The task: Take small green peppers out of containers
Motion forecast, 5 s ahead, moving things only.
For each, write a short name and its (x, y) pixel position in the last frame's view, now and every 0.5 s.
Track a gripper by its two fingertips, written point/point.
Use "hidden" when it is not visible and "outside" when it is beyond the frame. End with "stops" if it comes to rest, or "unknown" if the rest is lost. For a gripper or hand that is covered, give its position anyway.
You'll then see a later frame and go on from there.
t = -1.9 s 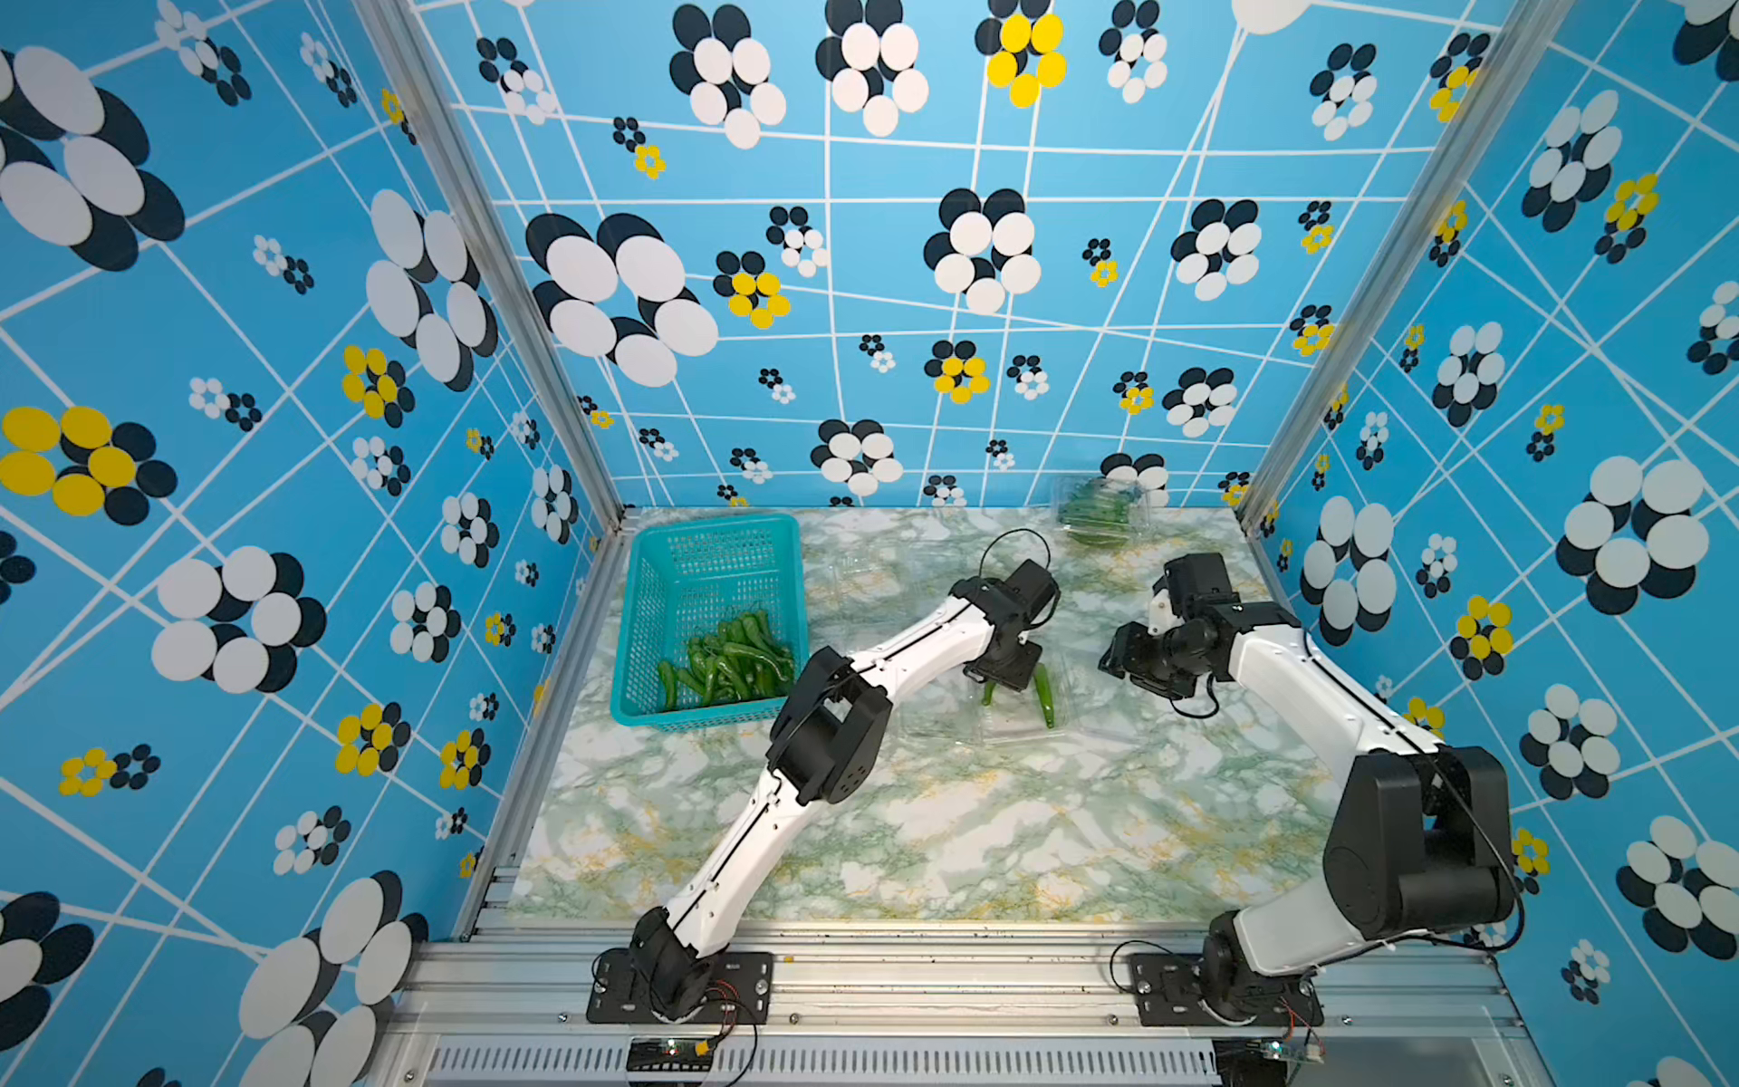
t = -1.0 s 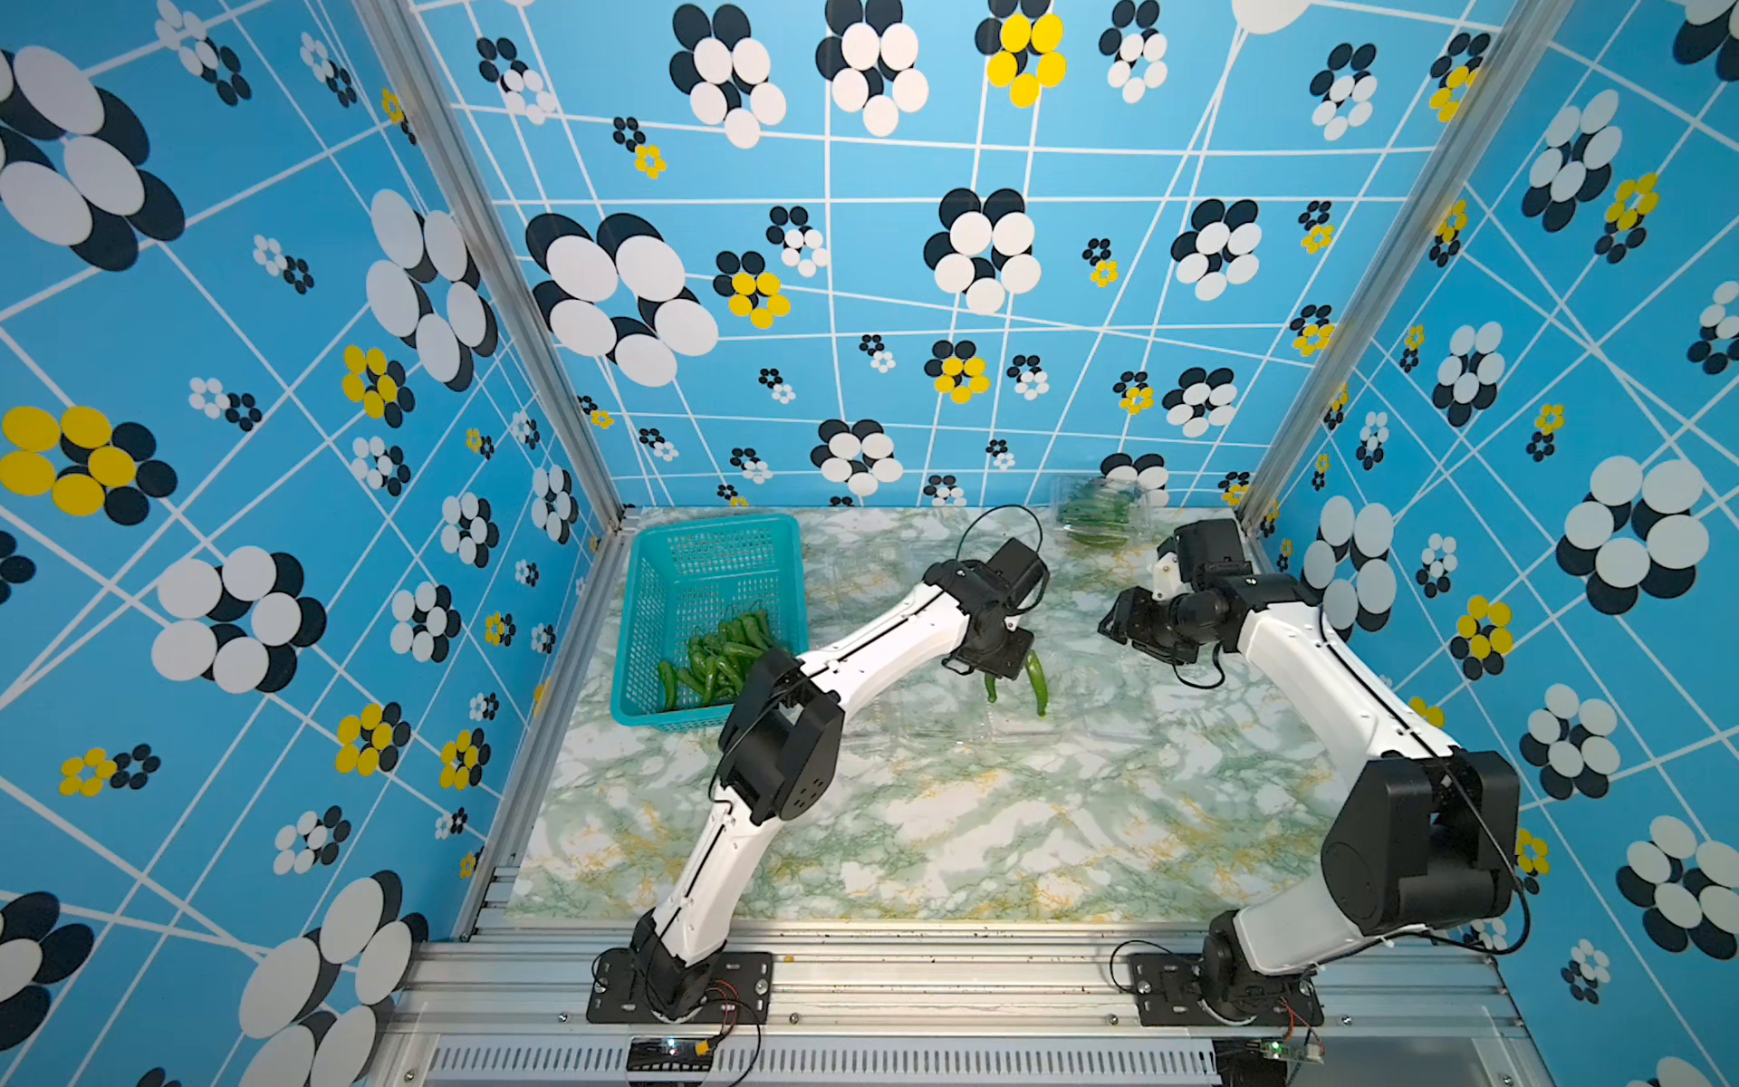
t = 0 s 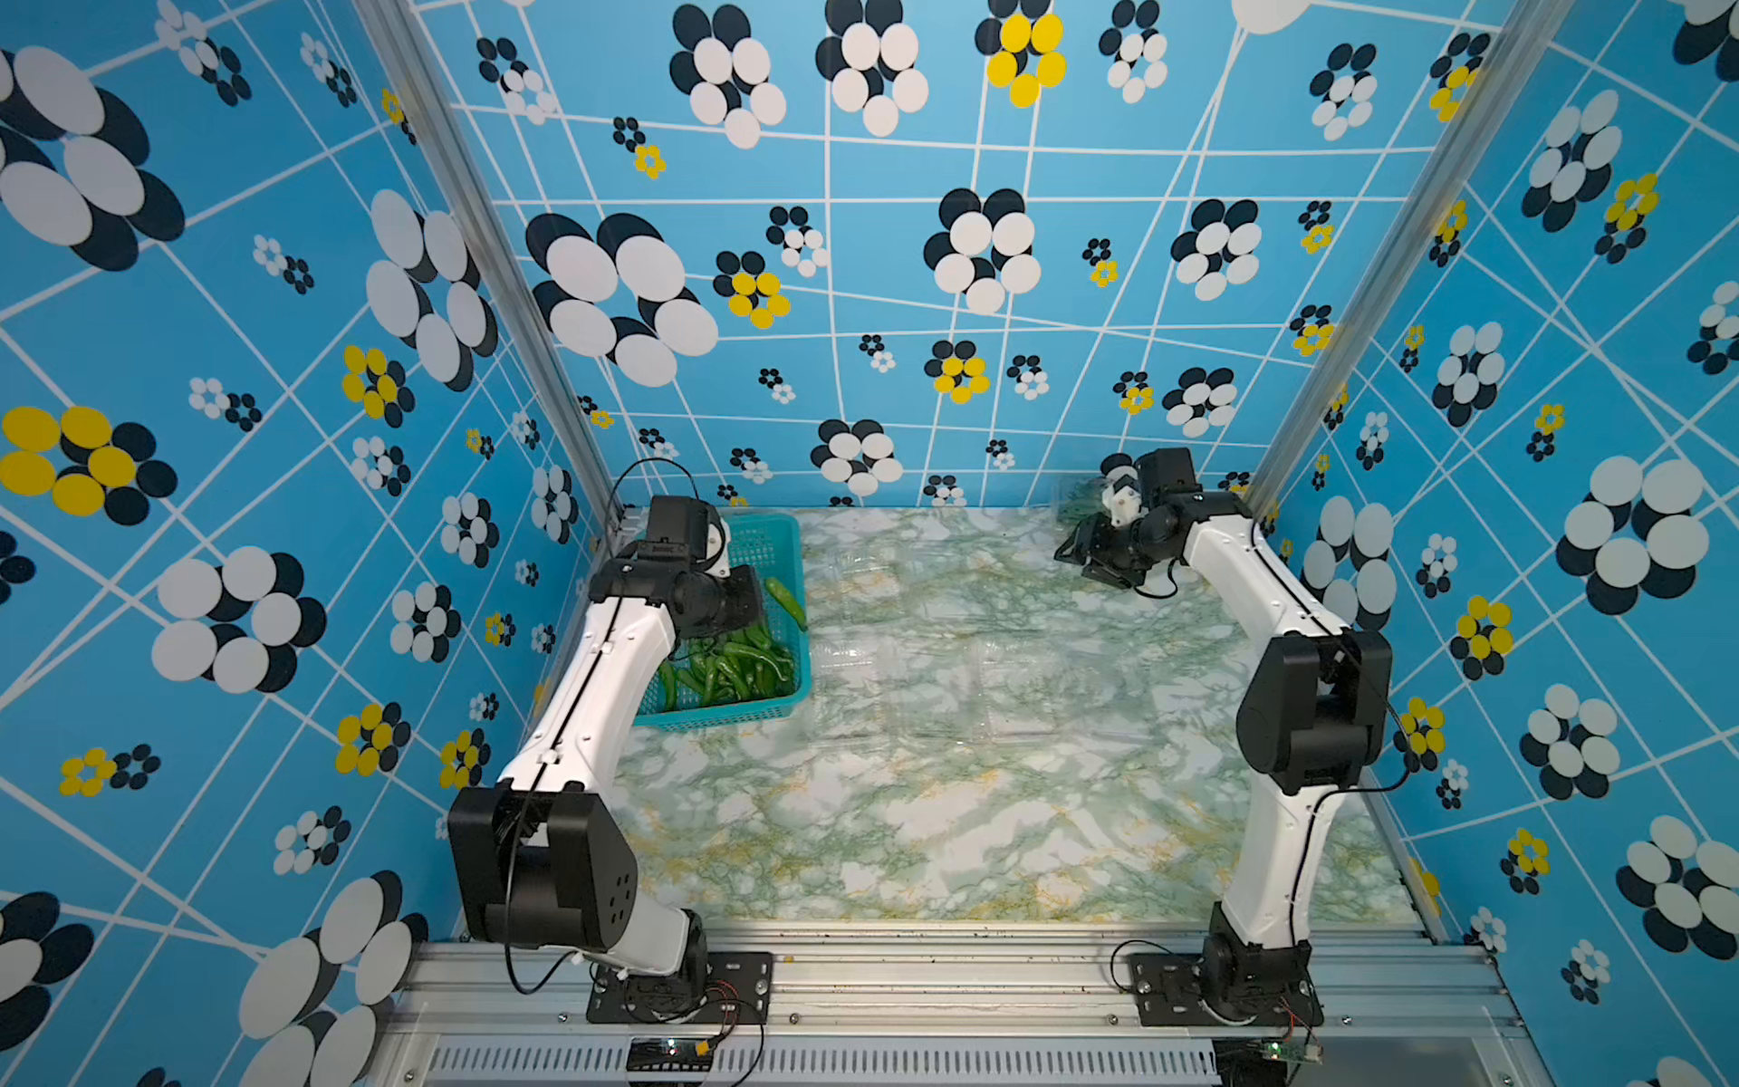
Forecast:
clear clamshell full of green peppers: (1098, 514) (1098, 514) (1098, 514) (1098, 514) (1094, 515) (1076, 522) (1058, 530) (1037, 546) stops
small green pepper: (785, 603) (769, 655) stops
robot's left gripper: (751, 609)/(759, 607) (734, 641)/(755, 632) (753, 603)/(781, 594) (839, 591)/(866, 585) (857, 581)/(884, 574) (865, 582)/(891, 575) (874, 577)/(899, 570) (903, 562)/(928, 556) (961, 566)/(986, 559) (984, 590)/(1008, 580) (996, 575)/(1019, 563)
robot's right gripper: (1057, 556)/(1083, 572) (1055, 504)/(1081, 518) (1092, 482)/(1119, 499) (1138, 488)/(1161, 512) (1145, 489)/(1166, 515) (1127, 503)/(1144, 525) (1060, 544)/(1077, 563) (1075, 537)/(1097, 558) (1088, 479)/(1113, 497) (1081, 484)/(1103, 504) (1058, 502)/(1079, 520)

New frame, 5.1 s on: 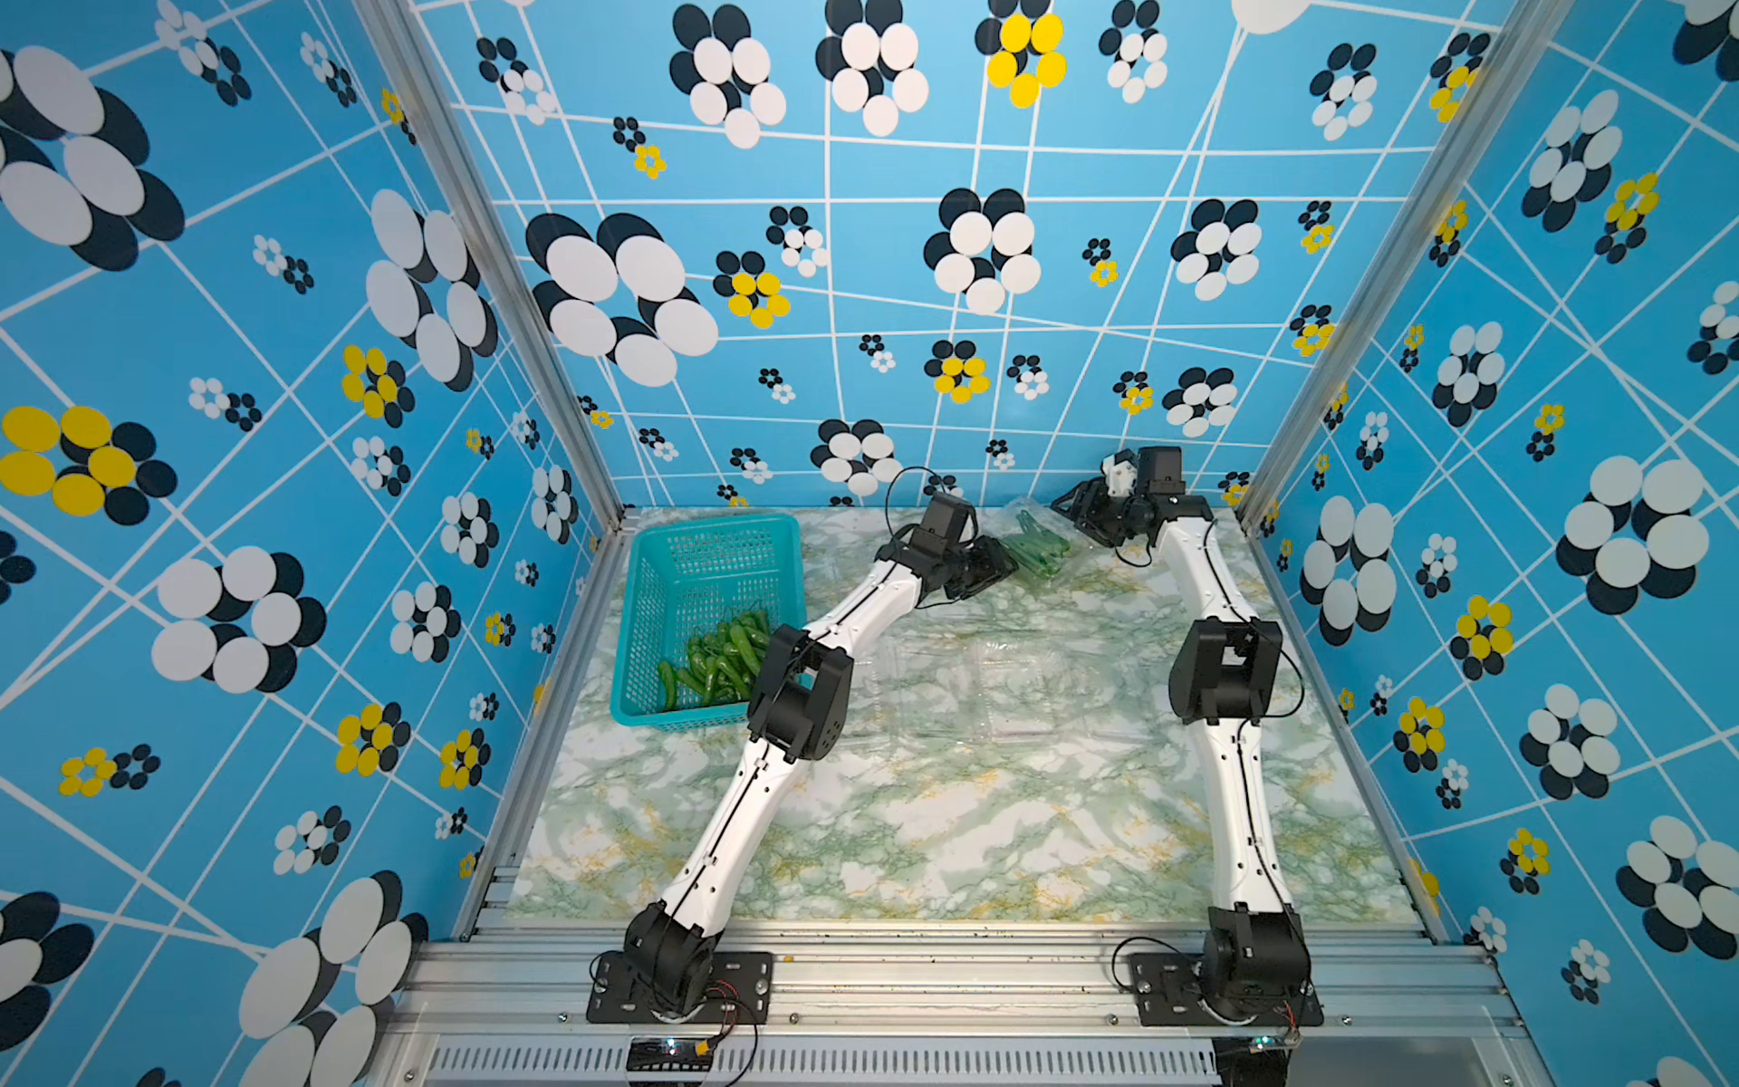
teal plastic basket: (712, 620) (712, 620) (712, 620) (712, 620) (712, 620) (712, 620) (712, 620) (681, 620) stops
clear clamshell full of green peppers: (1038, 549) (1043, 566) (1048, 583) (1059, 617) (1060, 620) (1060, 620) (1060, 620) (1067, 625) (1083, 631) (1095, 638) (1107, 643)
clear plastic clamshell: (1019, 707) (1019, 707) (1019, 707) (1019, 707) (1019, 707) (1016, 712) (981, 707) (910, 656) (887, 629) (871, 608) (857, 595)
small green pepper: (766, 655) (766, 655) (766, 655) (766, 655) (766, 655) (766, 655) (766, 655) (736, 655) stops
small green pepper: (739, 666) (739, 666) (739, 666) (739, 666) (739, 666) (739, 666) (739, 666) (711, 666) stops
robot's left gripper: (996, 577)/(1018, 565) (997, 580)/(1019, 567) (1002, 590)/(1024, 578) (1011, 587)/(1037, 578) (1028, 674)/(1060, 672) (994, 715)/(1022, 714) (951, 705)/(979, 706) (901, 645)/(928, 641) (904, 612)/(930, 604) (905, 607)/(930, 599) (927, 586)/(956, 580)
robot's right gripper: (1054, 505)/(1075, 523) (1049, 538)/(1068, 550) (1066, 588)/(1087, 601) (1076, 630)/(1098, 646) (1076, 628)/(1099, 644) (1076, 626)/(1099, 642) (1076, 627)/(1099, 642) (1080, 645)/(1102, 661) (1083, 694)/(1108, 711) (1100, 671)/(1127, 687) (1122, 552)/(1151, 567)

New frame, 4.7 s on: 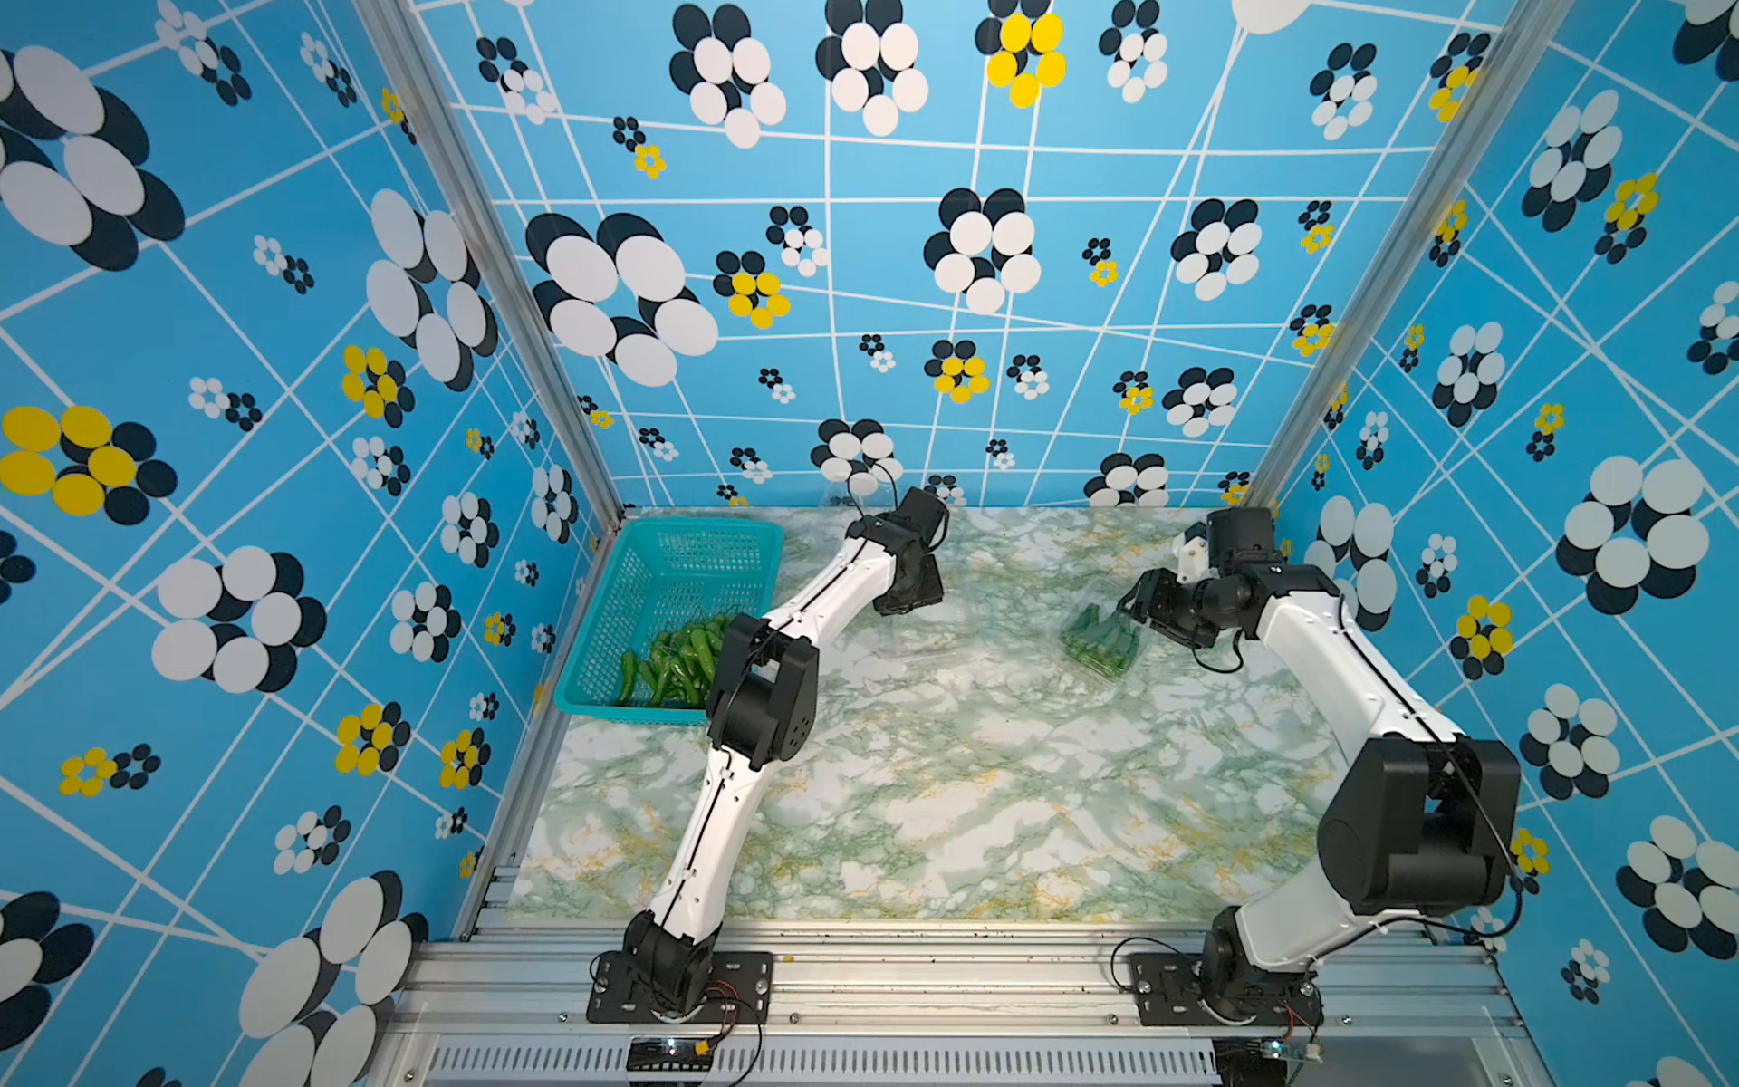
clear clamshell full of green peppers: (1100, 641) (1113, 644) (1125, 646) (1133, 669) (1137, 705) (1140, 724) (1136, 728) (1104, 728) (1058, 743) (1016, 789) (1000, 813)
clear plastic clamshell: (864, 598) (850, 592) (837, 587) stops
robot's left gripper: (901, 604)/(929, 597) (965, 625)/(995, 620) (1015, 667)/(1045, 664) (1062, 718)/(1092, 718) (1042, 778)/(1064, 780) (1077, 788)/(1101, 792) (1090, 782)/(1114, 785) (1035, 766)/(1060, 764) (978, 722)/(1001, 717) (942, 694)/(968, 686) (902, 705)/(931, 697)
robot's right gripper: (1119, 608)/(1151, 624) (1119, 548)/(1150, 561) (1121, 562)/(1152, 571) (1120, 623)/(1151, 631) (1133, 647)/(1166, 658) (1128, 650)/(1161, 660) (1119, 658)/(1151, 668) (1125, 663)/(1158, 675) (1120, 717)/(1154, 731) (1079, 725)/(1115, 738) (1066, 697)/(1101, 709)

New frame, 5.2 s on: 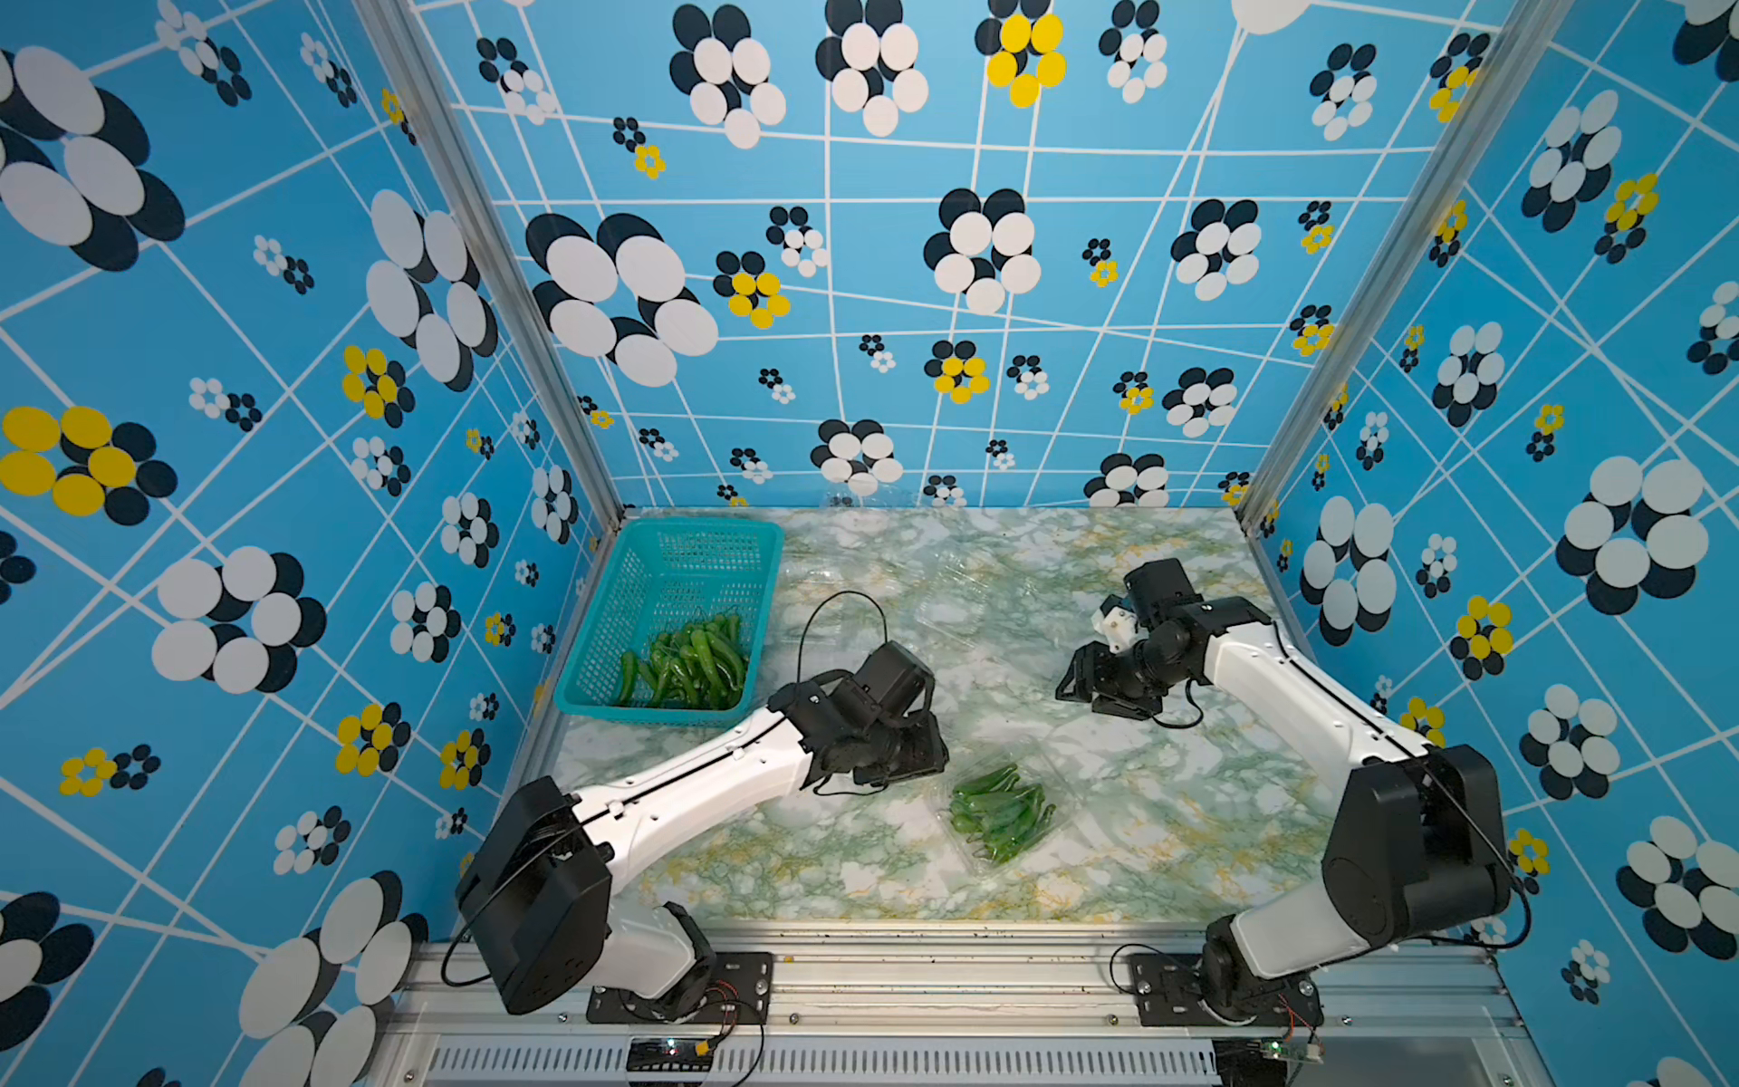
clear clamshell full of green peppers: (1000, 813) (1007, 810) (1016, 808) (1010, 802) (995, 793) (979, 769) (969, 768) (967, 769) (967, 769) (973, 764) (984, 756)
robot's left gripper: (914, 763)/(946, 756) (929, 821)/(966, 810) (951, 825)/(985, 814) (939, 773)/(966, 762) (937, 749)/(961, 740) (932, 707)/(955, 698) (935, 666)/(957, 657) (878, 691)/(904, 681) (880, 776)/(905, 766) (907, 797)/(928, 790) (910, 758)/(931, 749)
robot's right gripper: (1057, 696)/(1091, 708) (1030, 713)/(1064, 721) (1032, 729)/(1065, 737) (1030, 747)/(1062, 755) (1030, 760)/(1059, 768) (1021, 752)/(1053, 760) (1011, 737)/(1043, 746) (1007, 690)/(1040, 691) (989, 673)/(1022, 672) (987, 683)/(1018, 682) (988, 695)/(1019, 694)

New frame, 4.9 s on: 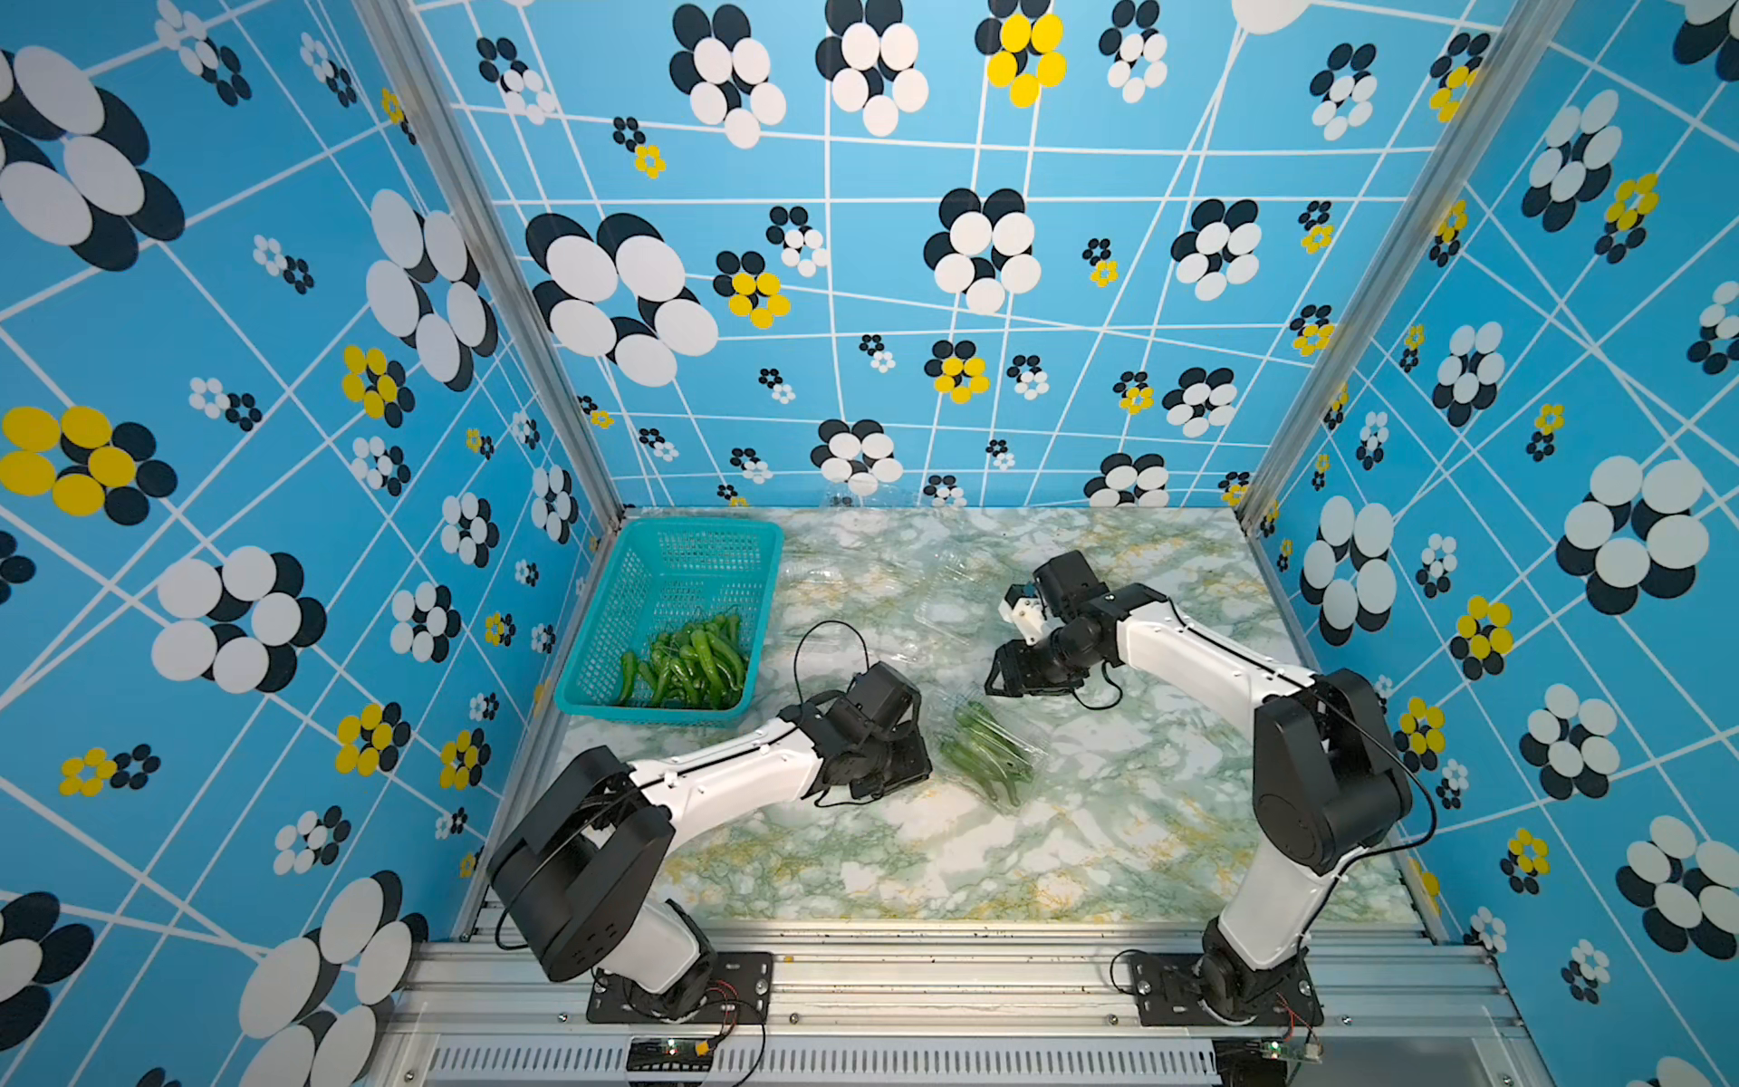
clear clamshell full of green peppers: (986, 755) (973, 758) (970, 751) (970, 754) (970, 755) (965, 755) (948, 720) stops
robot's left gripper: (909, 776)/(930, 768) (915, 748)/(936, 740) (930, 722)/(952, 714) (932, 714)/(955, 706) (891, 740)/(912, 730) (887, 750)/(908, 740) (867, 751)/(889, 737) (863, 723)/(882, 707) (875, 694)/(892, 679) stops
robot's right gripper: (987, 691)/(1017, 690) (999, 680)/(1032, 677) (1007, 675)/(1041, 668) (986, 709)/(1025, 704) (969, 725)/(1018, 721) (971, 730)/(1020, 727) (964, 711)/(1007, 717) (963, 685)/(1007, 697) (952, 657)/(993, 670) stops

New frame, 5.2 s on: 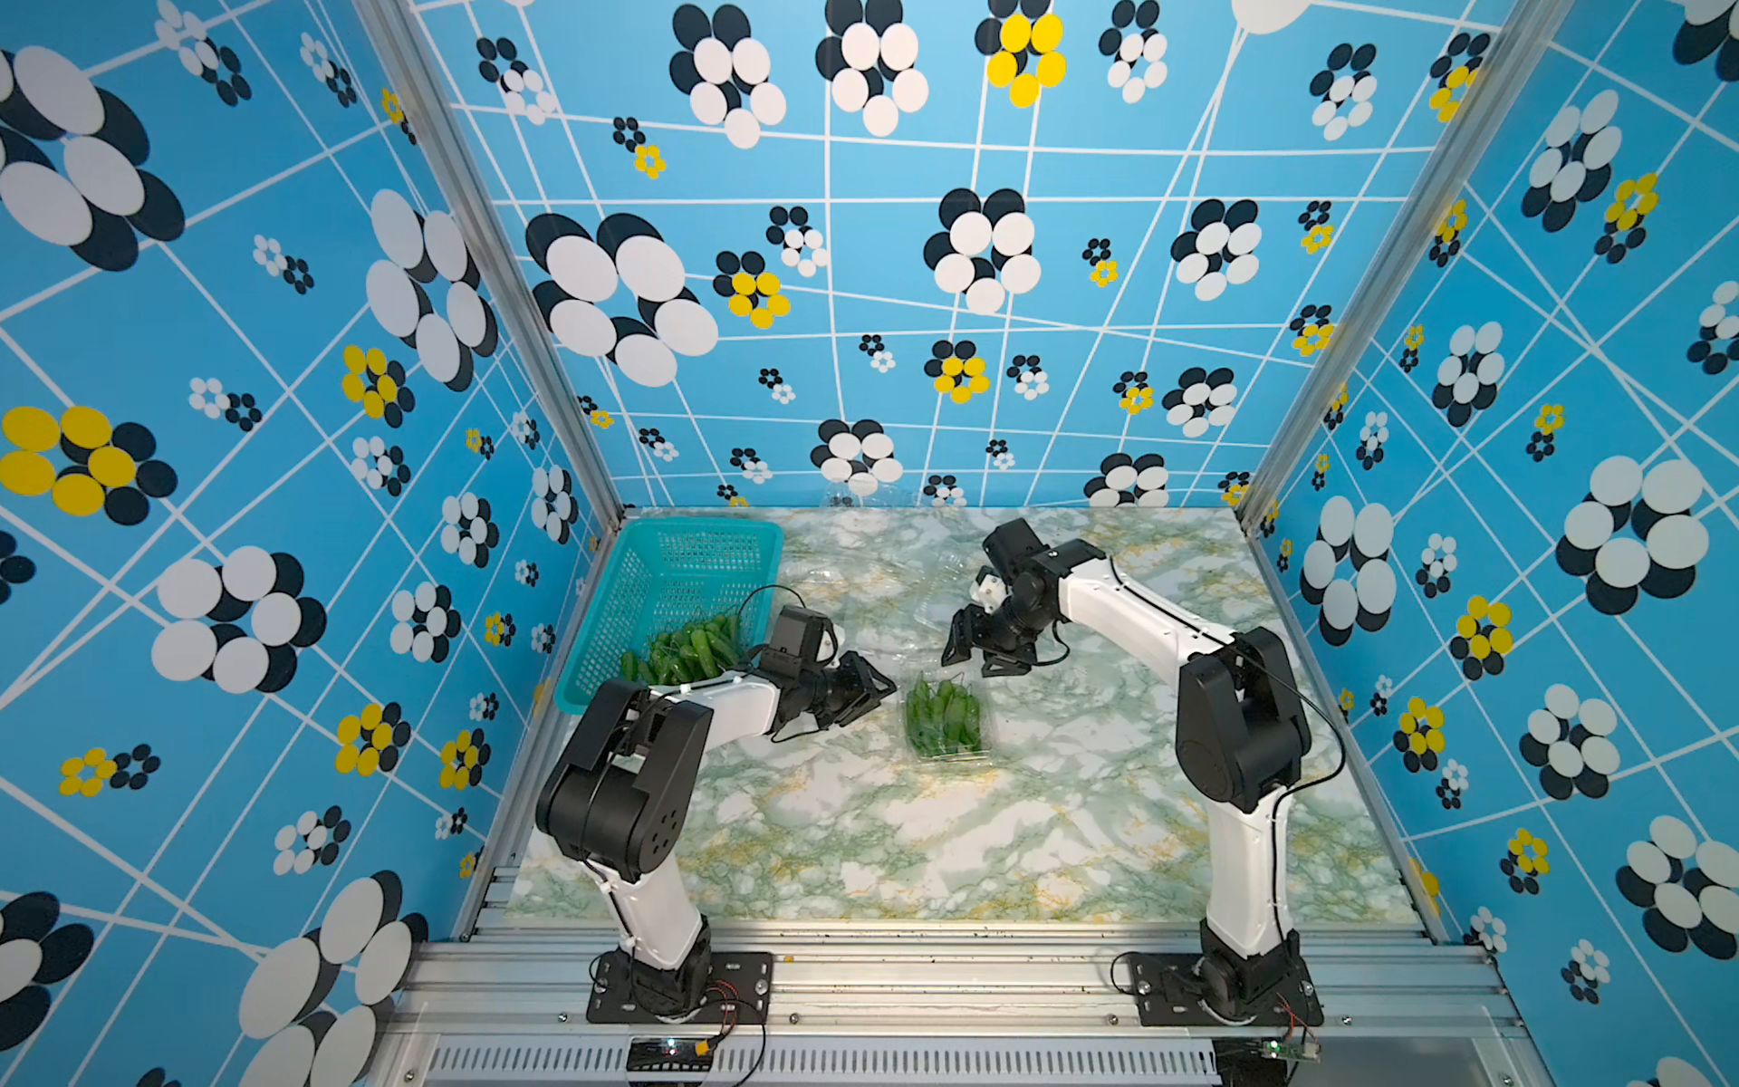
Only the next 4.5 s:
robot's left gripper: (881, 701)/(896, 689) (885, 700)/(899, 687) (897, 699)/(909, 686) (888, 722)/(901, 709) (879, 750)/(892, 737) (888, 757)/(902, 744) (885, 770)/(899, 757) stops

